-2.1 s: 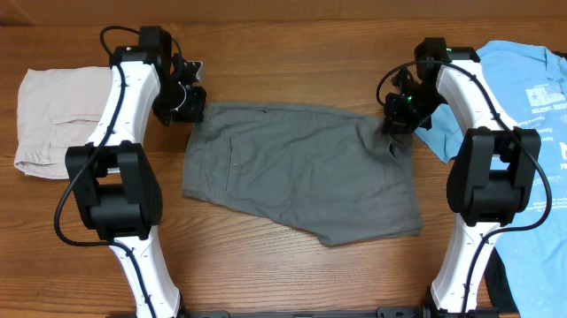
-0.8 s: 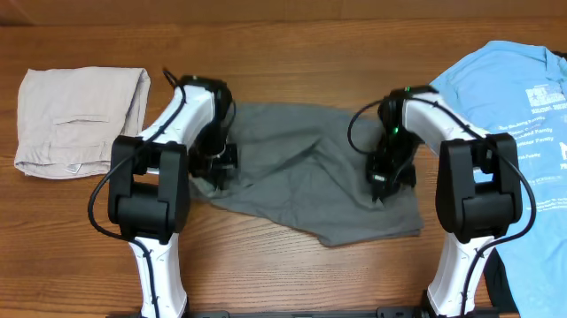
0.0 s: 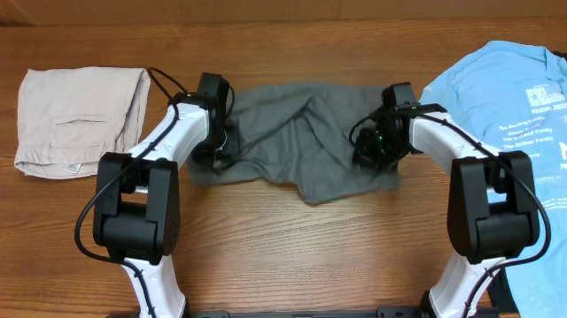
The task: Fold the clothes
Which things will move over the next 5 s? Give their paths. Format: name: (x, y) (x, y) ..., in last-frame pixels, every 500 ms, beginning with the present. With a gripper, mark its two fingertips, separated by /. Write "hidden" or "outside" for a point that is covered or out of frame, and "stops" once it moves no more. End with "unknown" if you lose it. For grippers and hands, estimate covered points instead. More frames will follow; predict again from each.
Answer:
gray shorts: (301, 139) (301, 119) (297, 119) (296, 120) (298, 120) (301, 117) (300, 117) (297, 122) (296, 135) (297, 154) (297, 160)
robot's left gripper: (223, 156)/(224, 156) (214, 128)/(214, 128) (208, 120)/(208, 120) (215, 167)/(216, 167) (224, 182)/(224, 182) (222, 141)/(222, 141) (213, 139)/(213, 139) (197, 137)/(197, 137) (198, 201)/(198, 201) (202, 232)/(202, 232) (186, 240)/(216, 234)
robot's right gripper: (355, 161)/(355, 161) (355, 139)/(355, 139) (355, 140)/(355, 140) (357, 141)/(357, 142) (358, 142)/(358, 142) (358, 143)/(358, 143) (365, 144)/(365, 144) (393, 156)/(393, 156) (399, 201)/(399, 201) (400, 235)/(400, 235) (394, 219)/(411, 223)

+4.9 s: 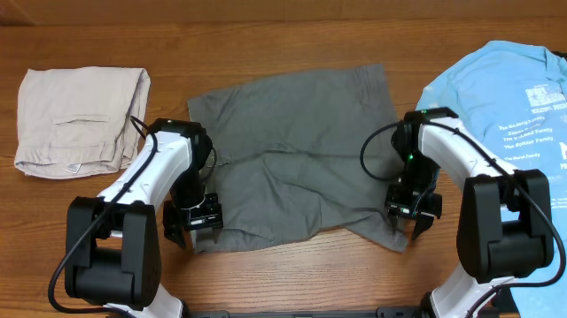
gray shorts: (296, 160) (298, 161) (298, 159) (296, 155) (290, 145) stops
robot's left gripper: (186, 247)/(215, 242) (210, 144)/(210, 144) (213, 136)/(213, 136) (213, 112)/(214, 112) (213, 88)/(215, 87) (200, 84)/(206, 83) (179, 118)/(181, 118) (172, 177)/(182, 175) (182, 190)/(204, 185) (186, 199)/(207, 195) (186, 199)/(207, 194)
robot's right gripper: (395, 232)/(412, 237) (373, 160)/(415, 172) (366, 132)/(407, 144) (365, 123)/(405, 136) (365, 123)/(405, 136) (365, 123)/(405, 136) (363, 144)/(387, 153) (374, 198)/(374, 198) (361, 206)/(382, 219) (362, 220)/(381, 234) (359, 234)/(361, 236)

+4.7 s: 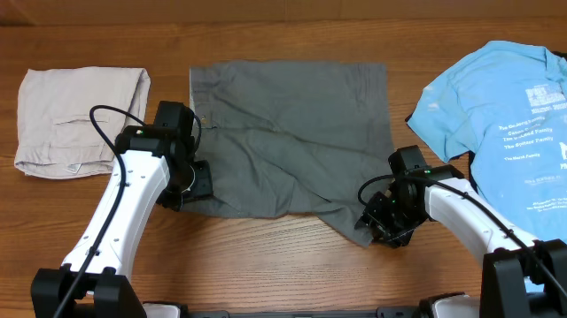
gray shorts: (287, 143) (288, 147) (289, 150) (289, 151) (289, 152) (291, 156) (291, 157) (291, 157) (291, 159) (291, 164) (292, 167)
robot's left gripper: (186, 199)/(207, 195) (185, 199)/(207, 194) (176, 209)/(209, 202) (160, 220)/(184, 205) (174, 221)/(190, 210) (186, 236)/(186, 236) (182, 234)/(198, 222) (177, 216)/(194, 202) (181, 226)/(192, 217) (185, 246)/(185, 246) (184, 250)/(186, 248)
robot's right gripper: (356, 228)/(372, 241) (367, 246)/(367, 246) (372, 263)/(372, 263) (374, 261)/(374, 262) (373, 260)/(374, 260) (383, 270)/(383, 270) (383, 268)/(383, 269) (382, 265)/(383, 266) (382, 265)/(383, 266) (384, 270)/(384, 271) (394, 269)/(394, 270)

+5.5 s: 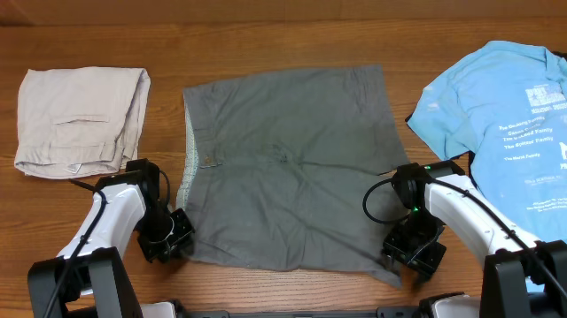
gray shorts: (293, 172) (293, 172) (293, 172) (293, 172) (294, 171) (295, 171) (294, 163) (292, 158) (292, 158) (291, 154) (290, 147)
robot's left gripper: (182, 259)/(192, 251) (170, 197)/(189, 185) (206, 175)/(207, 175) (202, 192)/(203, 192) (202, 193)/(202, 193) (201, 193)/(201, 193) (200, 188)/(200, 188) (188, 158)/(188, 158) (196, 144)/(196, 144) (204, 161)/(204, 161) (200, 150)/(200, 150)
robot's right gripper: (389, 272)/(414, 285) (387, 205)/(399, 211) (383, 185)/(383, 185) (384, 189)/(384, 189) (389, 175)/(389, 175) (394, 174)/(394, 174) (395, 158)/(395, 159) (398, 148)/(398, 148) (404, 149)/(404, 149) (392, 160)/(392, 160) (389, 145)/(389, 145)

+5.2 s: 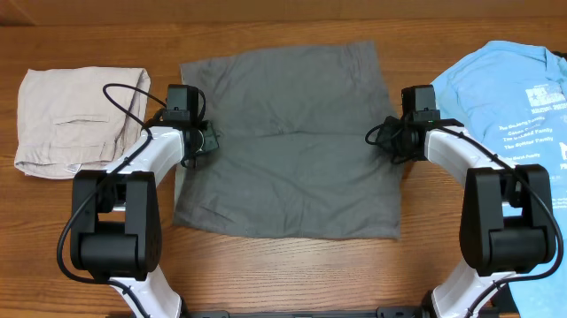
robot's left gripper: (199, 144)/(201, 144) (189, 139)/(191, 139) (185, 153)/(188, 153) (203, 191)/(210, 190) (202, 197)/(211, 196) (202, 196)/(212, 194) (201, 196)/(214, 193) (200, 196)/(215, 193) (204, 199)/(222, 195) (200, 215)/(218, 207) (196, 223)/(211, 211)
robot's right gripper: (386, 140)/(388, 141) (390, 126)/(395, 128) (399, 177)/(400, 177) (385, 218)/(398, 227) (375, 224)/(392, 239) (385, 229)/(402, 247) (379, 226)/(395, 244) (379, 232)/(389, 243) (383, 235)/(383, 235) stops

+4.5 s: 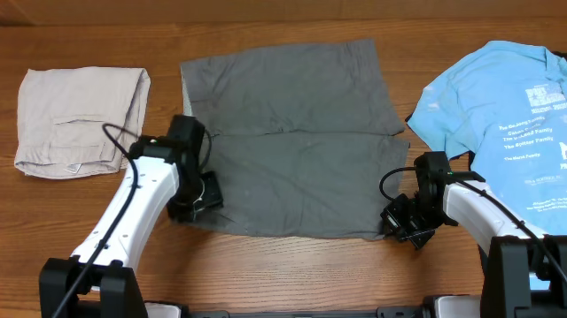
gray shorts: (289, 142) (289, 142) (290, 143) (291, 145) (290, 145) (286, 143) (282, 141) (287, 134) (286, 132) stops
robot's left gripper: (200, 215)/(218, 207) (196, 223)/(211, 211) (186, 230)/(201, 215) (194, 226)/(194, 226) (195, 247)/(195, 247) (193, 252)/(193, 252) (189, 233)/(189, 233) (180, 170)/(180, 170) (176, 157)/(176, 156) (171, 141)/(171, 141) (172, 127)/(173, 127)
robot's right gripper: (383, 235)/(383, 235) (383, 235)/(383, 235) (383, 234)/(383, 234) (383, 235)/(383, 235) (396, 225)/(396, 226) (410, 222)/(410, 222) (417, 171)/(418, 171) (409, 105)/(410, 105) (384, 84)/(385, 84) (367, 64)/(367, 64) (357, 61)/(357, 61)

